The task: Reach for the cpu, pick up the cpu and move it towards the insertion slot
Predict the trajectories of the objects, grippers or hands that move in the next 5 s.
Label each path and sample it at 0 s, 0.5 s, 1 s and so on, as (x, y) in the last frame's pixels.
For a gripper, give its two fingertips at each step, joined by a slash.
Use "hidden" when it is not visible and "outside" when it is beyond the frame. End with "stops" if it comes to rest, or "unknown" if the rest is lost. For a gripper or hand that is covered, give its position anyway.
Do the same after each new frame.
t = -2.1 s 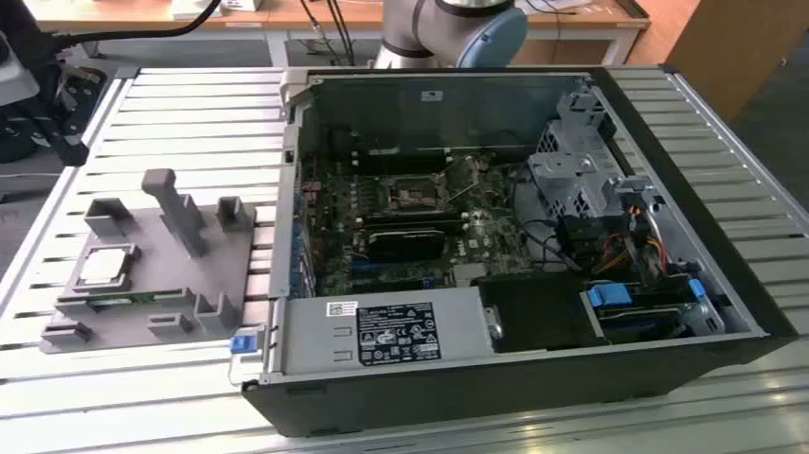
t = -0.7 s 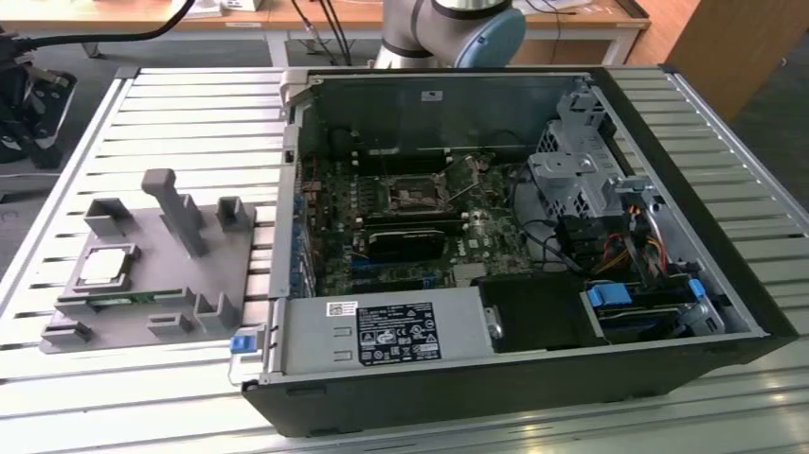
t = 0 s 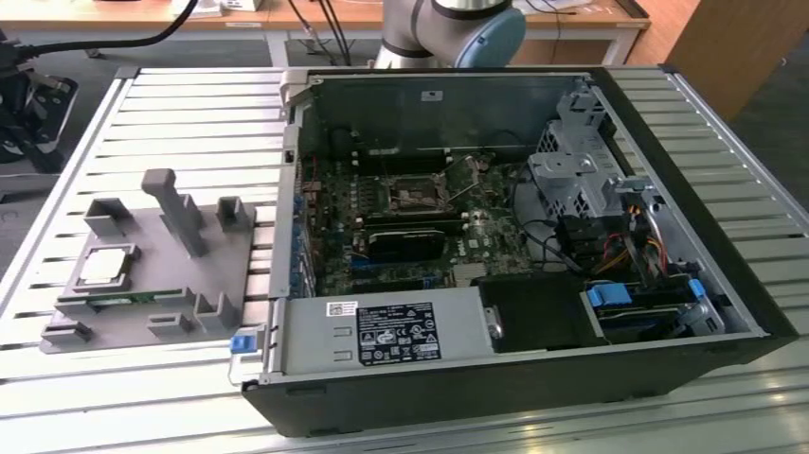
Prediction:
gripper: (58, 162)/(58, 162) (60, 167)/(59, 167) (63, 172)/(62, 172) (66, 177)/(65, 177) (71, 182)/(66, 182) (84, 187)/(57, 189) (97, 191)/(49, 194) (106, 195)/(45, 199) (109, 201)/(48, 204) (111, 205)/(51, 209) (114, 210)/(55, 214)

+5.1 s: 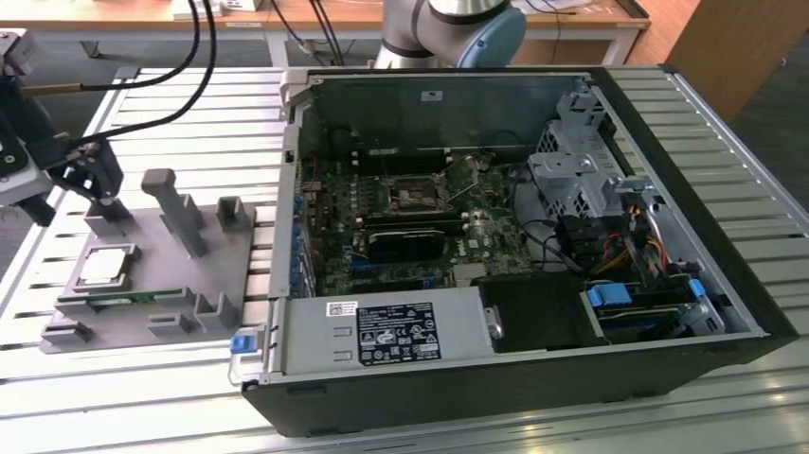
gripper: (115, 211)/(56, 215) (118, 217)/(60, 220) (121, 222)/(63, 226) (121, 229)/(63, 233) (124, 235)/(56, 240) (127, 241)/(60, 245) (131, 245)/(65, 250) (134, 250)/(68, 254) (134, 252)/(69, 257) (135, 254)/(71, 259) (133, 258)/(76, 262)

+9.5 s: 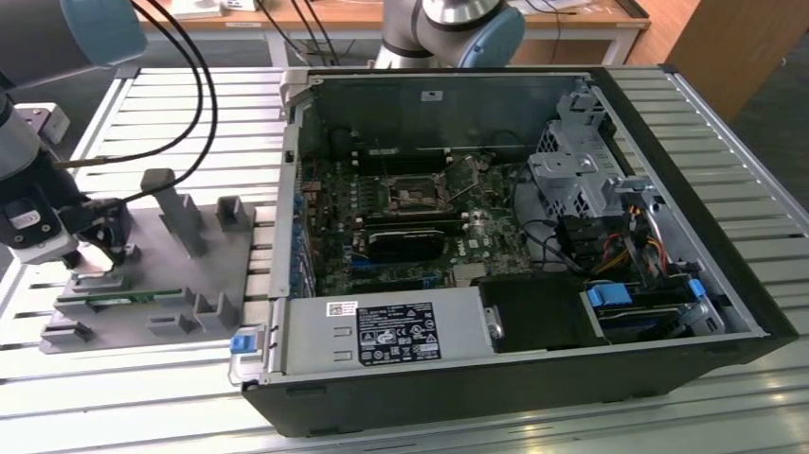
silver square CPU: (96, 259) (91, 255) (87, 251) (83, 248) (80, 245) (76, 242) (72, 238) (68, 234) (64, 230) (60, 225) (55, 221)
gripper: (122, 257)/(83, 259) (118, 251)/(78, 254) (114, 248)/(74, 250) (113, 246)/(73, 249) (112, 244)/(71, 247) (107, 239)/(66, 242) (103, 234)/(61, 237) (99, 230)/(57, 233) (96, 226)/(52, 229) (92, 222)/(48, 225) (88, 218)/(43, 220)

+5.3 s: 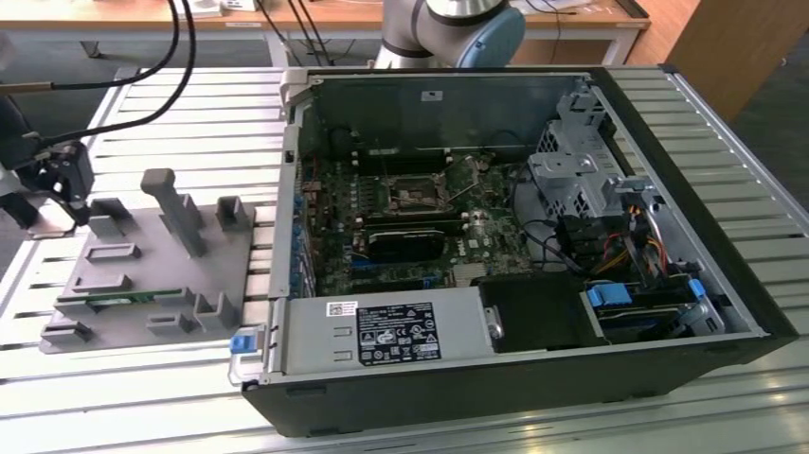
silver square CPU: (53, 219) (50, 218) (47, 214) (42, 208) (33, 200) (25, 190) (19, 183) (13, 177) (5, 167) (0, 158) (0, 148)
gripper: (86, 215)/(41, 218) (84, 213)/(39, 216) (81, 210)/(35, 212) (76, 204)/(30, 206) (70, 196)/(22, 199) (62, 187)/(13, 189) (56, 180)/(5, 182) (50, 173)/outside (44, 165)/outside (35, 155)/outside (26, 145)/outside

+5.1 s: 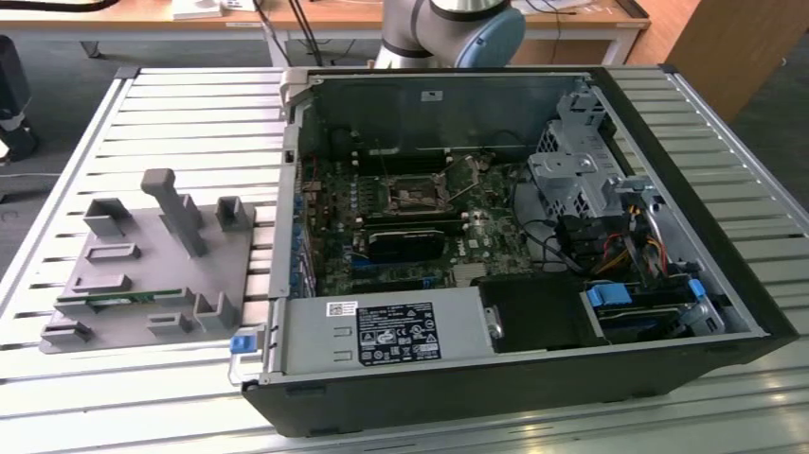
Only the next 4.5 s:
silver square CPU: (0, 146) hidden hidden hidden hidden hidden hidden hidden (1, 99) (4, 99)
gripper: (24, 143)/outside (15, 133)/outside (6, 123)/outside outside outside outside (12, 96)/outside (24, 95)/outside (37, 95)/outside (45, 95)/outside

